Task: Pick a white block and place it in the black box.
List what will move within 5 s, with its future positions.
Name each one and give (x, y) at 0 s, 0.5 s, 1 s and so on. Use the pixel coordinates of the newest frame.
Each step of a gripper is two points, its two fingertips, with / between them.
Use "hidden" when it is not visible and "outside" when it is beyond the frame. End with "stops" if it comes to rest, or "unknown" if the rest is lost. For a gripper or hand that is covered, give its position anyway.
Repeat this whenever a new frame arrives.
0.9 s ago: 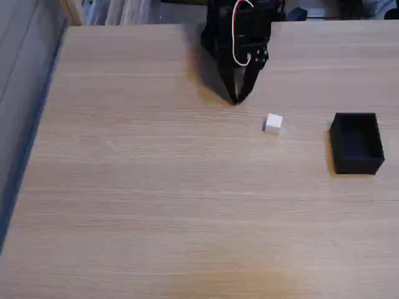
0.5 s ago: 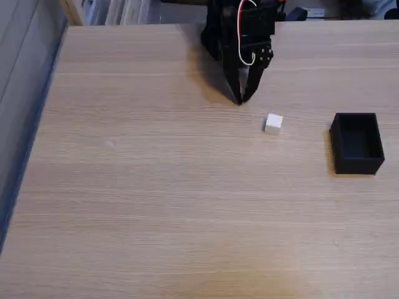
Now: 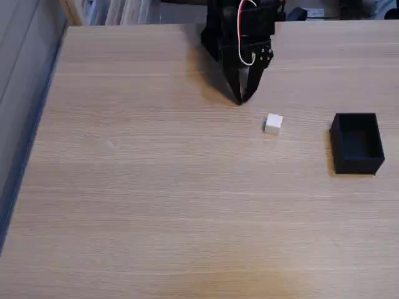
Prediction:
white block: (274, 124) (274, 124) (274, 124) (274, 124) (274, 124) (274, 124) (274, 124) (273, 124) (306, 115) (338, 106) (353, 115)
gripper: (242, 101)/(242, 101) (242, 101)/(242, 101) (246, 96)/(246, 96) (284, 90)/(284, 90) (282, 111)/(293, 111) (267, 115)/(287, 118) (267, 121)/(286, 125) (267, 125)/(277, 127) (272, 122)/(283, 122) (313, 110)/(324, 106) (357, 117)/(368, 112)

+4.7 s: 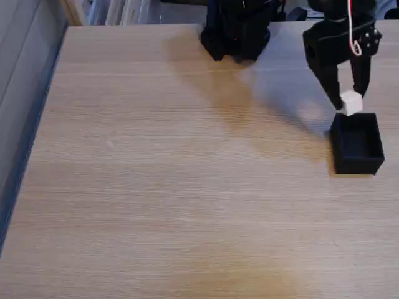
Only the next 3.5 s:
white block: (351, 103) (355, 123) (358, 144) stops
gripper: (340, 109)/(351, 105) (357, 121)/(369, 116) (361, 121)/(382, 114) (317, 116)/(317, 116) (258, 114)/(258, 114) (235, 105)/(235, 105) (231, 101)/(231, 101) unknown

